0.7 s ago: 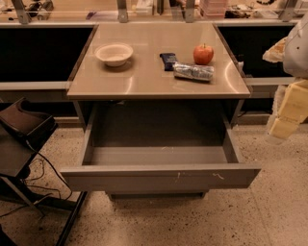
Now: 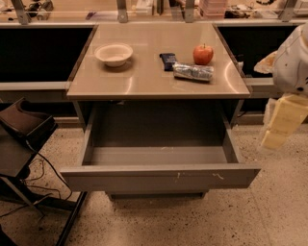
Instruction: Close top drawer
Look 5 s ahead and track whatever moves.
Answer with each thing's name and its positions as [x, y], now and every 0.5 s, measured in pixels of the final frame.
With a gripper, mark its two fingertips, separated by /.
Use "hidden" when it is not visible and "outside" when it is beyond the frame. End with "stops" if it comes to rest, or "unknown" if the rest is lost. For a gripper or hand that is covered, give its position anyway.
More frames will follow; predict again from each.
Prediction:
robot gripper with yellow fingers: [256, 69]/[266, 150] [229, 105]/[239, 185] [202, 141]/[213, 219] [184, 164]/[195, 242] [182, 163]/[189, 237] [180, 162]/[185, 232] [181, 161]/[183, 226] [183, 158]/[184, 220] [188, 155]/[188, 220] [198, 155]/[198, 226] [197, 177]/[204, 239]

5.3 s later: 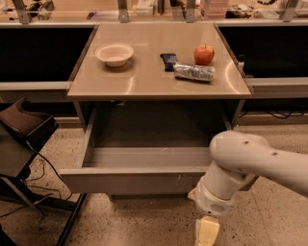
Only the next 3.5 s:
gray drawer: [161, 148] [161, 139] [160, 134] stops
robot gripper with yellow fingers: [189, 196]/[203, 244] [180, 188]/[185, 235] [195, 174]/[186, 221] [216, 158]/[194, 208] [225, 150]/[199, 201] [228, 140]/[202, 192] [223, 138]/[203, 189] [220, 139]/[205, 190]

